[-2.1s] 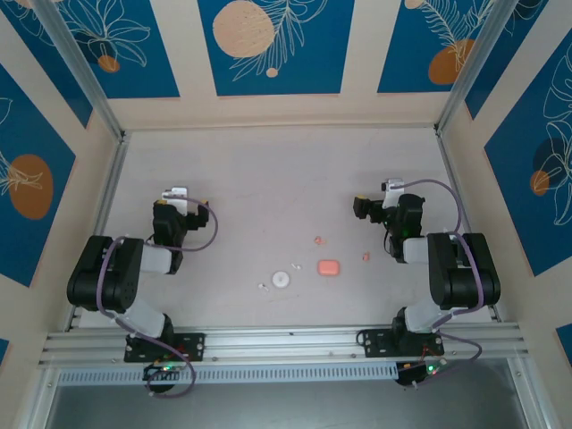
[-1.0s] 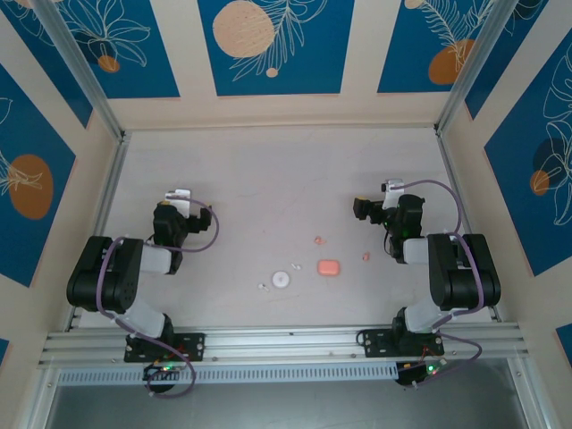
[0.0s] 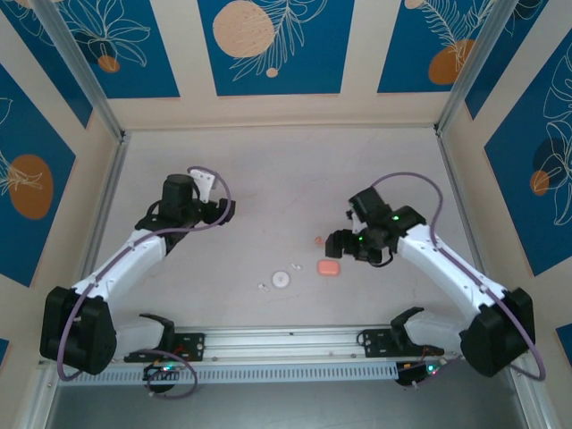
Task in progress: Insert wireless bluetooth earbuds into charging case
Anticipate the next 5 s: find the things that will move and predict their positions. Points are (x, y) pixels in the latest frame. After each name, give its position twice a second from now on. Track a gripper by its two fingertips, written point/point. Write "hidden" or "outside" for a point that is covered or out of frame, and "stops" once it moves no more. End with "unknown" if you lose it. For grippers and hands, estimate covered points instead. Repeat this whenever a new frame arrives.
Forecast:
pink charging case: (329, 267) (329, 267) (329, 267) (330, 266) (329, 262) (325, 254) hidden hidden hidden hidden hidden
robot's left gripper: (208, 194)/(231, 201) (212, 204)/(235, 210) (212, 205)/(236, 210) (211, 209)/(234, 214) (219, 211)/(239, 217) (239, 216)/(253, 226) (262, 229)/(272, 243) (287, 238)/(294, 254) (291, 229)/(298, 243) (292, 228)/(298, 240) (293, 230)/(296, 236)
robot's right gripper: (337, 250)/(363, 254) (326, 268)/(353, 269) (322, 268)/(347, 268) (324, 266)/(342, 265) (323, 258)/(341, 258) (317, 244)/(333, 247) (307, 233)/(321, 237) (301, 224)/(312, 228) (295, 228)/(305, 231) (293, 229)/(303, 232) (290, 225)/(302, 228)

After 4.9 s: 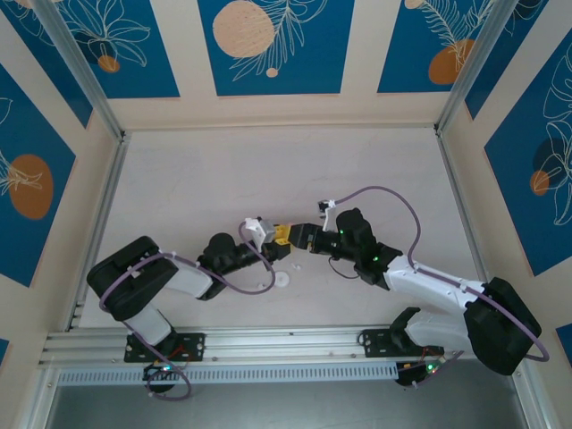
robot's left gripper: (293, 231)/(297, 236) (288, 229)/(291, 234) (287, 238)/(288, 244) (286, 246)/(286, 252) (286, 248)/(286, 254) (286, 249)/(286, 255) (286, 243)/(286, 259) (281, 239)/(283, 261) (281, 246)/(282, 264) stops
robot's right gripper: (291, 226)/(302, 229) (294, 223)/(310, 223) (308, 239)/(318, 224) (301, 252)/(303, 232) (294, 253)/(293, 237) (291, 253)/(290, 241) (291, 249)/(291, 244) (300, 244)/(300, 239) (293, 254)/(293, 248) stops

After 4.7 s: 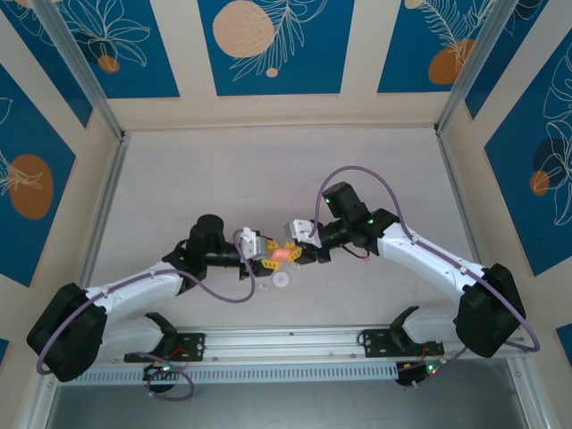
pink charging case: (282, 255) (282, 254) (281, 252) (281, 249) (279, 246) (275, 244) stops
robot's left gripper: (281, 249)/(282, 261) (282, 251)/(282, 258) (282, 250)/(282, 256) (281, 251)/(281, 257) (279, 247)/(280, 252) (272, 246)/(274, 251) stops
robot's right gripper: (289, 253)/(289, 248) (289, 253)/(289, 247) (288, 251)/(288, 240) (292, 238)/(293, 226) (296, 229)/(300, 216) (320, 220)/(331, 218) (319, 232)/(331, 231) (318, 237)/(329, 236) (315, 244)/(326, 243) (318, 236)/(331, 235) (317, 237)/(330, 234)

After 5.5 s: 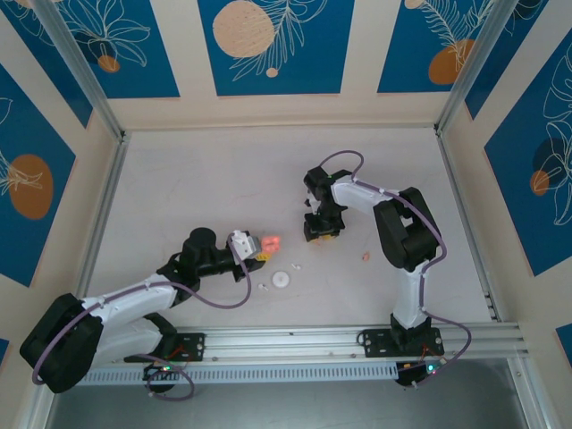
pink charging case: (270, 245) (270, 245) (271, 246) (277, 243) (278, 236) (277, 229) (277, 223) (275, 220) stops
pink earbud: (317, 241) (317, 242) (319, 243) hidden hidden hidden (282, 217) (278, 216) stops
robot's left gripper: (268, 247)/(270, 252) (268, 247)/(270, 252) (269, 248)/(271, 253) (276, 245)/(278, 250) (278, 235)/(281, 239) (279, 228)/(282, 233) (278, 225)/(281, 229) (278, 223)/(281, 227) stops
robot's right gripper: (317, 239)/(328, 237) (317, 237)/(325, 236) (319, 238)/(325, 237) (316, 232)/(321, 232) (309, 216)/(314, 216) (298, 210)/(302, 210) (288, 211)/(292, 210) (285, 208)/(289, 207) (285, 205)/(289, 204) (283, 208)/(287, 207) (281, 209)/(286, 208)

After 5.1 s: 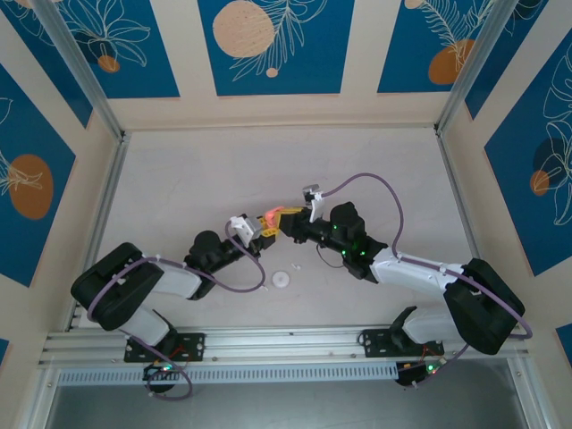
robot's right gripper: (282, 209)/(286, 208) (281, 210)/(285, 208) (279, 212)/(283, 210) (277, 214)/(282, 212) (275, 216)/(283, 213) (276, 215)/(284, 211) (283, 214)/(292, 210) (294, 211)/(301, 208) (291, 220)/(297, 218) (288, 219)/(293, 218) (283, 221)/(286, 220)

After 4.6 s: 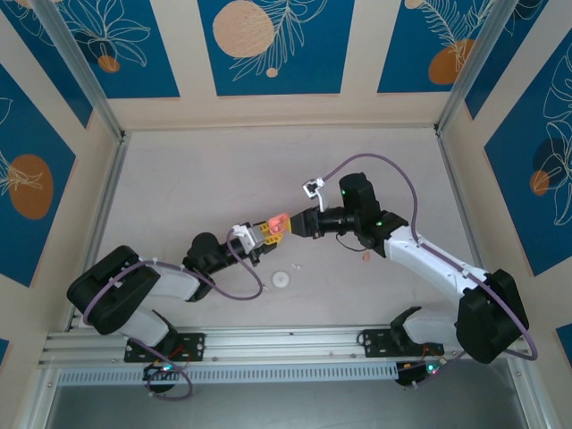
robot's right gripper: (287, 219)/(292, 218) (281, 221)/(284, 220) (279, 224)/(280, 223) (296, 219)/(301, 217) (352, 230)/(362, 233) (355, 245)/(367, 248) (358, 249)/(373, 251) (358, 255)/(374, 257) (359, 253)/(376, 255) (361, 247)/(379, 250) (355, 259)/(373, 260)

